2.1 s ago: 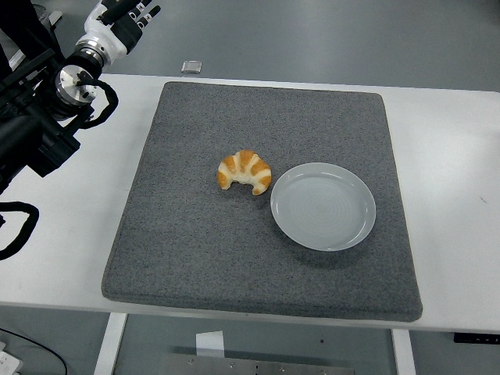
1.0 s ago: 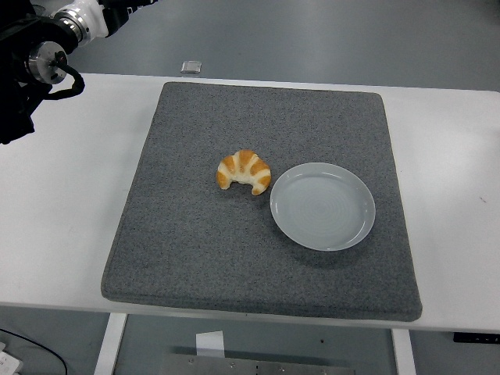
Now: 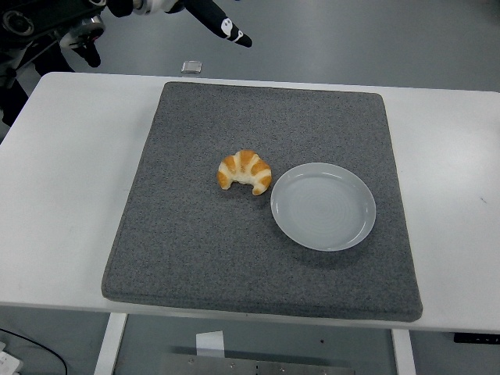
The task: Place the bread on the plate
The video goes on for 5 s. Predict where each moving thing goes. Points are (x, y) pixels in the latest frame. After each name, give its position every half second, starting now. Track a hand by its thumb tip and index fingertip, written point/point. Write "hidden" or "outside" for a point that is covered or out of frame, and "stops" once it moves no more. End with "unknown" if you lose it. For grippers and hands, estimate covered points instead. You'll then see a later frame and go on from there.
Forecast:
white and black robot hand: (251, 44)/(244, 0) (231, 102)/(267, 47) (227, 136)/(273, 87) (228, 166)/(272, 124) (231, 182)/(273, 143) (230, 190)/(271, 156) (238, 192)/(276, 159) (240, 190)/(277, 159) (240, 191)/(273, 164) (242, 190)/(267, 173) (242, 184)/(264, 166)

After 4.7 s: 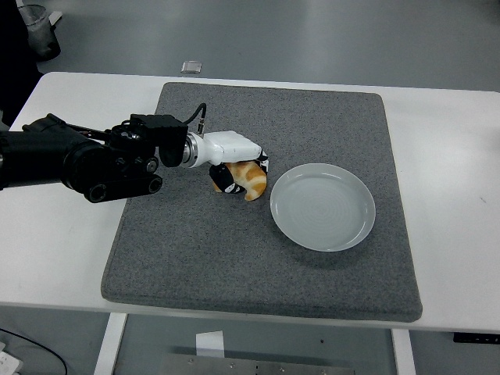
croissant bread: (240, 176) (238, 166) (254, 139) (271, 109) (287, 72) (314, 46) (359, 80) (353, 129) (333, 165) (321, 180) (311, 196)
white and black robot hand: (244, 190)/(266, 173) (241, 181)/(263, 162) (258, 154)/(280, 134) (276, 124)/(299, 104) (292, 89)/(318, 67) (319, 66)/(350, 41) (363, 100)/(399, 77) (356, 147)/(390, 128) (335, 179)/(366, 164) (323, 193)/(351, 180) (312, 206)/(339, 194)

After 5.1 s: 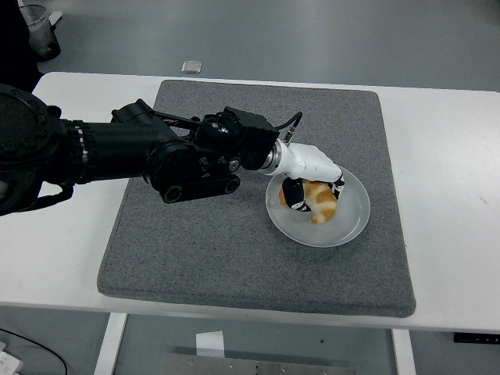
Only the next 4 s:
white and black robot hand: (310, 209)/(337, 198) (307, 210)/(333, 198) (308, 210)/(336, 198) (303, 215)/(357, 188) (313, 189)/(370, 152) (316, 69)/(343, 54) outside outside (175, 1)/(148, 0)

